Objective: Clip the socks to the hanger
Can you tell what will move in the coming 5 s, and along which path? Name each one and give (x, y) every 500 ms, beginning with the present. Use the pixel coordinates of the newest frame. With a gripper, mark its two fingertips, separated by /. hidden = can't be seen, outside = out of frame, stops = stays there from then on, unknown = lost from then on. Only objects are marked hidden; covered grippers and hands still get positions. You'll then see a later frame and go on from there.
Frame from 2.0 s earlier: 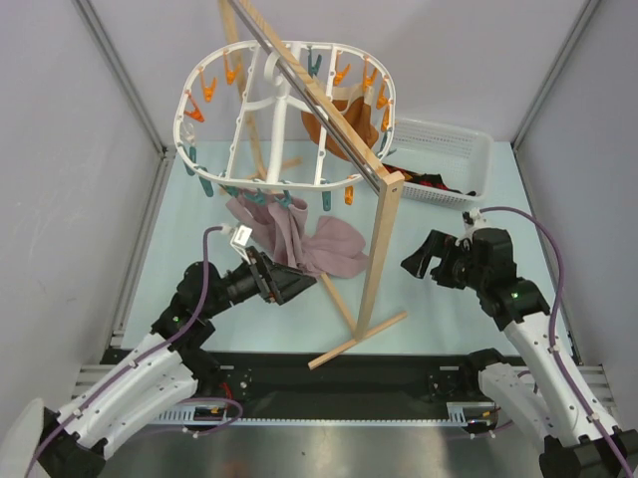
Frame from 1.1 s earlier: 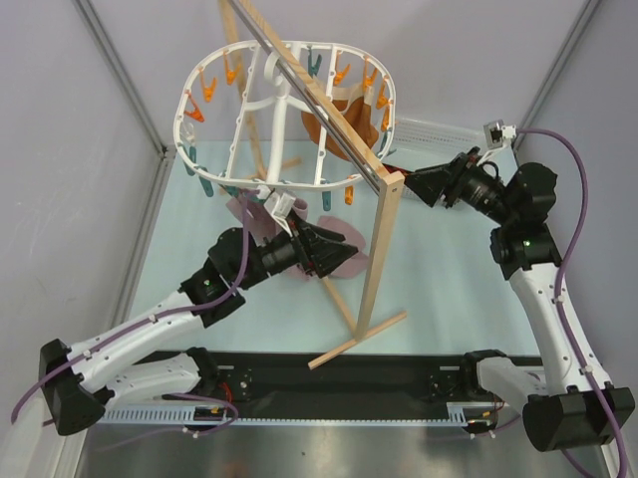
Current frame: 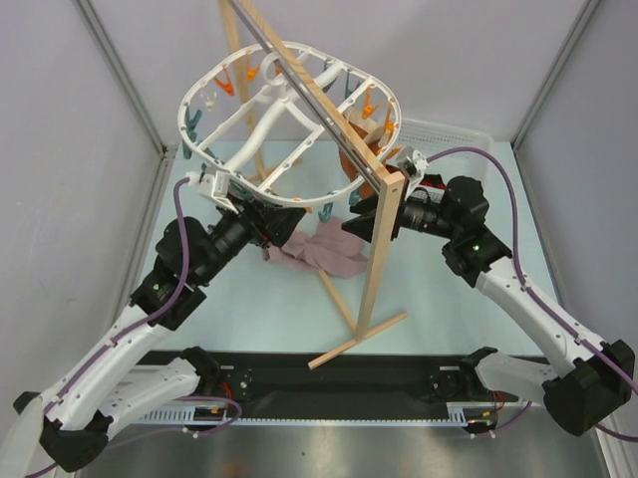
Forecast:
white round clip hanger: (289, 124) (296, 118) (294, 126) (294, 124) (297, 124) (295, 124) (307, 119) (303, 116) (283, 123) (293, 117) (292, 114)
robot's left gripper: (281, 203)/(303, 207) (284, 212)/(306, 217) (293, 246)/(302, 262) (329, 250)/(333, 265) (340, 222)/(351, 238) (342, 214)/(354, 230) (351, 212)/(362, 227) (354, 215)/(364, 232) (338, 220)/(351, 246) (340, 213)/(346, 244) (329, 199)/(336, 227)
robot's right gripper: (342, 224)/(350, 208) (339, 217)/(345, 201) (338, 218)/(339, 205) (340, 214)/(341, 206) (345, 221)/(349, 205) (351, 219)/(353, 207) (356, 216)/(358, 208) (353, 219)/(354, 213) (335, 225)/(336, 219) stops

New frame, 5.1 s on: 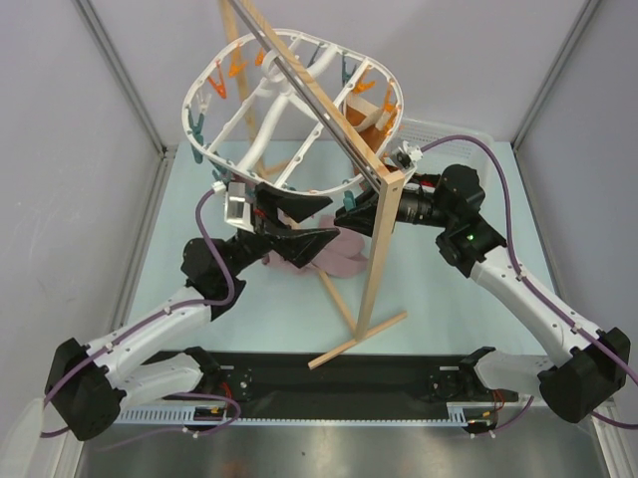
white round clip hanger: (292, 114) (302, 108) (298, 109) (293, 114) (287, 120) stops
robot's left gripper: (329, 198)/(337, 226) (344, 195)/(349, 217) (341, 195)/(347, 209) (333, 205)/(346, 213) (344, 200)/(355, 212) (344, 195)/(357, 208) (344, 190)/(352, 200) (348, 192)/(355, 205) (352, 195)/(355, 206) (350, 194)/(350, 194) (352, 194)/(352, 194)
robot's right gripper: (334, 221)/(335, 214) (334, 220)/(336, 214) (334, 221)/(335, 215) (334, 224)/(335, 218) (336, 225)/(336, 219) (336, 225)/(336, 218) (336, 226)/(336, 218) (336, 225)/(336, 218) (336, 225)/(336, 218) (338, 227)/(338, 212) (366, 213)/(379, 189)

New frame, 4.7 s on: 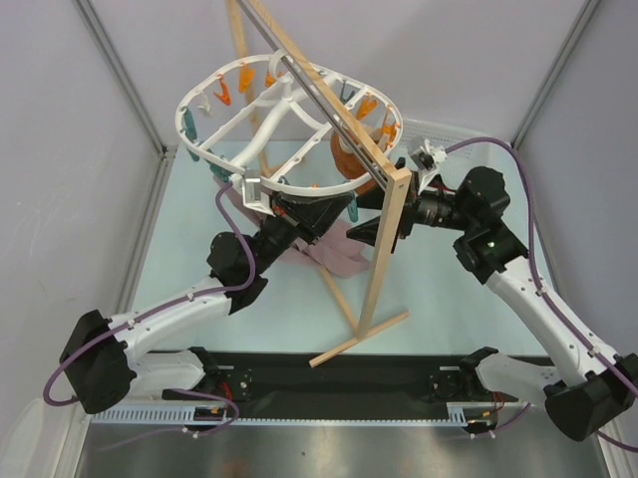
black red argyle sock: (423, 179) (423, 179) (423, 179) (423, 179) (423, 179) (423, 179) (427, 177) (427, 174) (429, 173) (437, 179) (441, 183)
robot's right gripper: (347, 230)/(352, 202) (400, 195)/(425, 188) (435, 174)/(456, 183) (448, 144)/(467, 154) (449, 175)/(466, 186) (445, 182)/(456, 190) (451, 177)/(451, 177) (434, 142)/(434, 142) (432, 134)/(432, 134) (456, 171)/(456, 171) (475, 180)/(477, 181)

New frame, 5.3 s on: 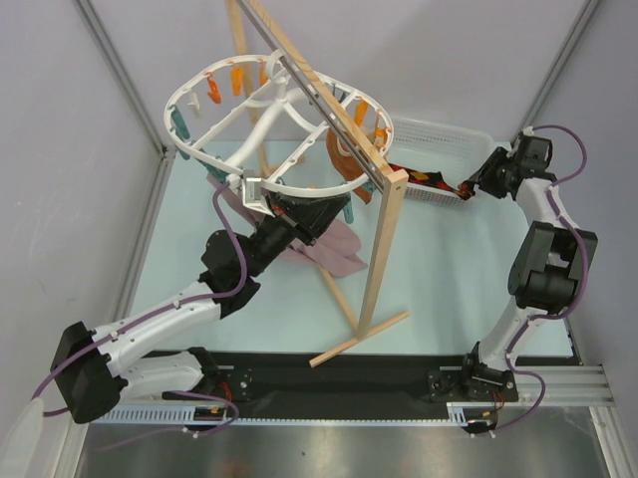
black red argyle sock: (442, 183) (442, 187) (441, 187) (437, 186) (436, 185) (436, 185) (442, 179) (450, 182) (442, 219) (398, 275) (403, 258)
robot's right gripper: (471, 179)/(481, 187) (462, 182)/(477, 195) (459, 182)/(476, 195) (449, 185)/(466, 191) (447, 168)/(469, 174) (440, 179)/(459, 182) (449, 178)/(449, 178) (463, 123)/(463, 123) (442, 180)/(442, 180) (389, 240)/(389, 240) (380, 237)/(380, 237)

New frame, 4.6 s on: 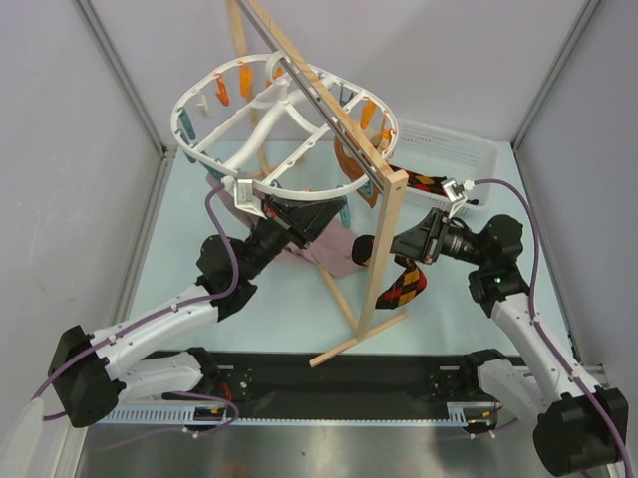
black red argyle sock: (396, 273) (405, 253) (429, 219) (450, 184) (447, 176) (444, 179) (442, 181) (438, 184) (438, 184) (439, 177) (443, 172)
robot's right gripper: (383, 242)/(383, 242) (381, 235)/(381, 235) (437, 186)/(437, 186) (465, 149)/(465, 149) (465, 155)/(465, 155) (455, 148)/(469, 164) (438, 162)/(448, 165) (426, 180)/(442, 184) (420, 194)/(430, 197) (429, 183)/(429, 183) (458, 148)/(458, 148)

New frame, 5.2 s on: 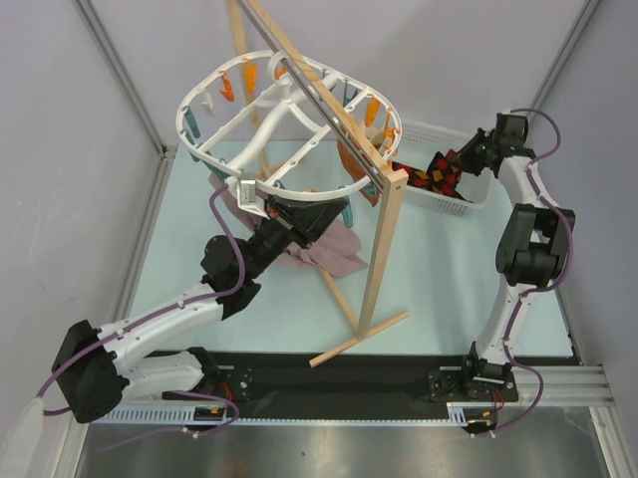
black red argyle sock: (444, 173) (440, 171) (408, 204) (374, 239) (367, 237) (366, 236) (366, 239) stops
robot's right gripper: (449, 161)/(449, 161) (450, 155)/(450, 155) (425, 198)/(425, 198) (382, 230)/(382, 230) (374, 225)/(374, 225) (373, 223)/(373, 223) (372, 220)/(372, 220) (376, 219)/(376, 219) (380, 223)/(380, 223) stops

